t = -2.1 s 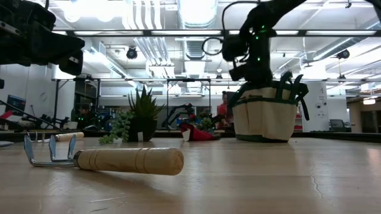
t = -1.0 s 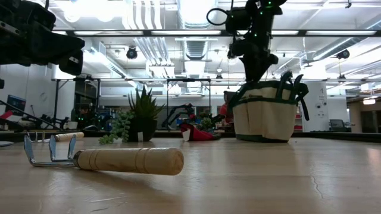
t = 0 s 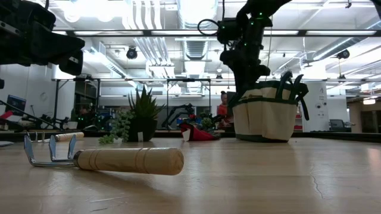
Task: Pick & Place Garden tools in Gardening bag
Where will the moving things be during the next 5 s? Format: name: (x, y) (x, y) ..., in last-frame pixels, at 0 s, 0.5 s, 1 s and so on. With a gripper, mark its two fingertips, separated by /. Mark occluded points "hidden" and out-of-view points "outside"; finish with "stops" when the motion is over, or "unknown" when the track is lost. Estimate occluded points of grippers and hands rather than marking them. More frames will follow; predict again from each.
beige and green gardening bag: (268, 111) (267, 110) (266, 110) (264, 109) (262, 107) stops
robot's right gripper: (238, 92)/(243, 94) (245, 94)/(245, 94) (258, 90)/(258, 90) (266, 82)/(266, 82) (267, 79)/(267, 79) (266, 71)/(266, 71) (265, 62)/(259, 65) (222, 35)/(219, 41) (186, 76)/(187, 76) (182, 113)/(185, 111) (187, 129)/(189, 126)

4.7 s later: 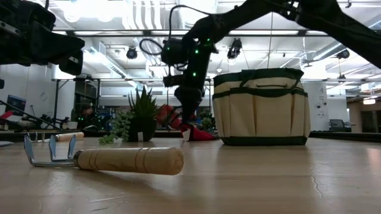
red gardening glove: (198, 133) (198, 132) (199, 131) (193, 101) (217, 36) (273, 27) (254, 51) (257, 67) (259, 80) hidden hidden
robot's right gripper: (184, 121)/(186, 119) (189, 131)/(190, 128) (190, 122)/(190, 122) (194, 62)/(194, 62) outside outside (251, 21)/(251, 21) (252, 36)/(252, 36) (261, 68)/(261, 68) (263, 79)/(263, 79) (256, 76)/(256, 76)

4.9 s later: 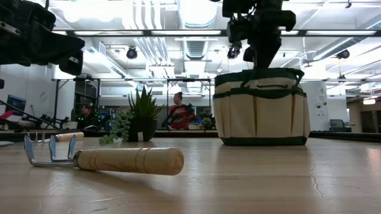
robot's right gripper: (259, 78)/(259, 78) (261, 73)/(260, 75) (264, 70)/(263, 70) (251, 73)/(251, 73) (256, 101)/(256, 101) (259, 81)/(259, 81) (260, 41)/(260, 42) (278, 12)/(277, 13) (301, 40)/(301, 40) (302, 52)/(302, 52) (304, 40)/(304, 40)

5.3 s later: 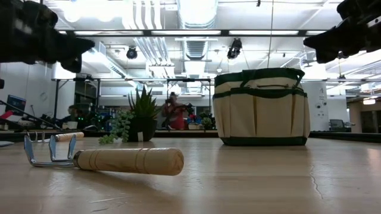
hand rake with wooden handle: (108, 159) (108, 159) (108, 159) (108, 159) (108, 159) (108, 159) (108, 159) (107, 158) (105, 158) (92, 163) (104, 147)
robot's left gripper: (94, 50)/(92, 49) (98, 27)/(98, 25) (109, 40)/(107, 30) (109, 35)/(102, 9) (85, 81)/(90, 64) (81, 119)/(87, 112) (54, 145)/(55, 142) (61, 143)/(62, 142) (53, 145)/(53, 144) (70, 140)/(70, 140) (113, 113)/(113, 114)

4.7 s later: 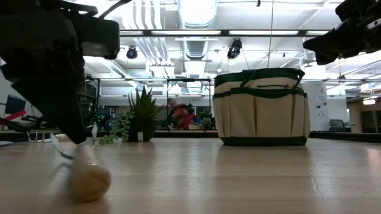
hand rake with wooden handle: (84, 166) (118, 134) (152, 102) (181, 76) (193, 78) (205, 79) (215, 82) (217, 91) (220, 100) (218, 103) (223, 102)
robot's left gripper: (85, 135)/(85, 135) (131, 87)/(131, 87) (162, 45)/(162, 45) (175, 39)/(175, 39) (193, 31)/(193, 31) (198, 33)/(198, 33) (204, 46)/(204, 46) (211, 61)/(211, 61) (215, 66)/(215, 67) (209, 70)/(209, 71) (213, 70)/(213, 73)

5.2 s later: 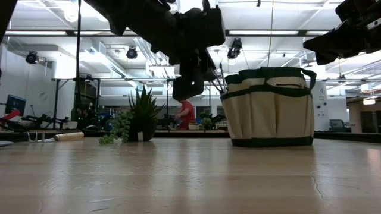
hand rake with wooden handle: (227, 100) (223, 92) stops
hand rake with wooden handle: (58, 137) (58, 137) (58, 137) (58, 137) (58, 137) (58, 137) (58, 137) (58, 137) (58, 137) (41, 138) (31, 139)
robot's left gripper: (214, 65)/(215, 73) (188, 27)/(191, 44) (170, 24)/(176, 38) (139, 31)/(150, 33) (97, 76)/(101, 77) (62, 104)/(57, 110) (55, 118)/(45, 124) (48, 126)/(37, 131) (47, 128)/(41, 131) (49, 137)/(49, 137) (65, 123)/(64, 123)

